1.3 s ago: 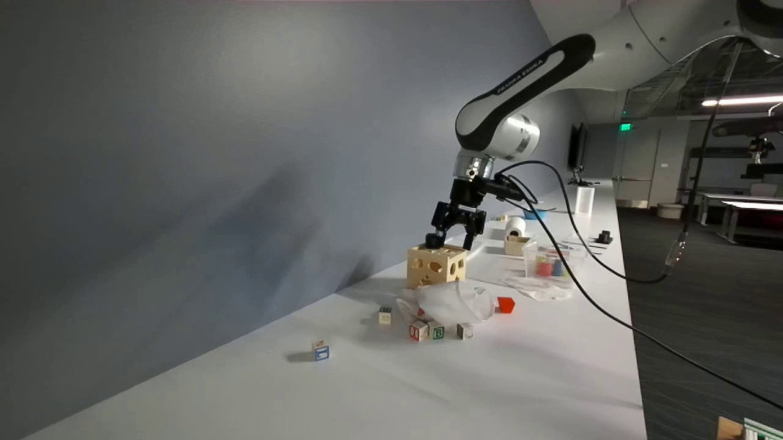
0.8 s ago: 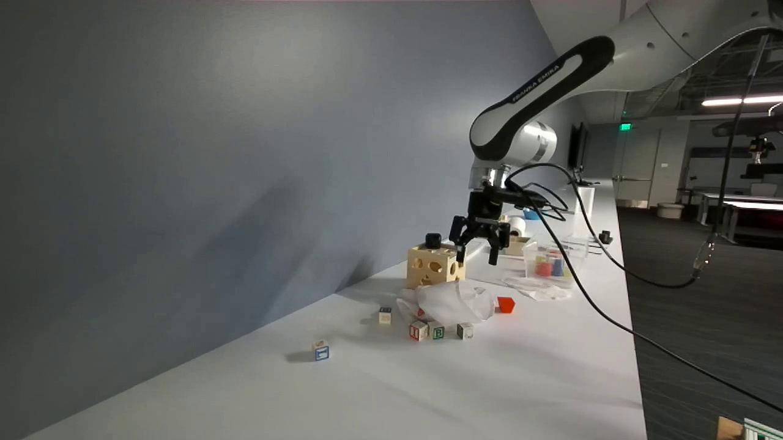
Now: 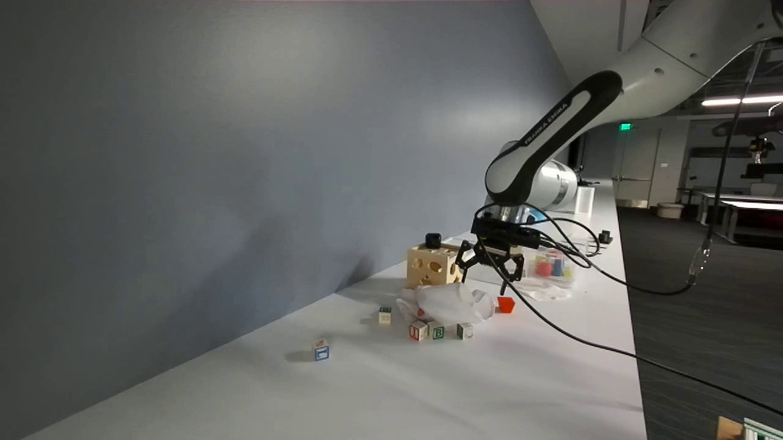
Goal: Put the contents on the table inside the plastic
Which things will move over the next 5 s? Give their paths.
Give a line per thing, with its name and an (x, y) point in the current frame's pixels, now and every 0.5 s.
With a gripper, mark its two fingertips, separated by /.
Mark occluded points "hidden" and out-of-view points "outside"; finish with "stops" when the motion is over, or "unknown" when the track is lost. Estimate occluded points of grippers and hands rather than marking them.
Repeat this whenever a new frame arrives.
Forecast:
gripper: (501, 293)/(465, 284) (489, 297)/(457, 279) (486, 303)/(456, 284) (475, 304)/(456, 290) (455, 293)/(451, 289) (442, 274)/(441, 274) (430, 262)/(429, 262) (419, 256)/(419, 256) (418, 259)/(405, 255) (449, 247)/(421, 241) (461, 236)/(432, 231)

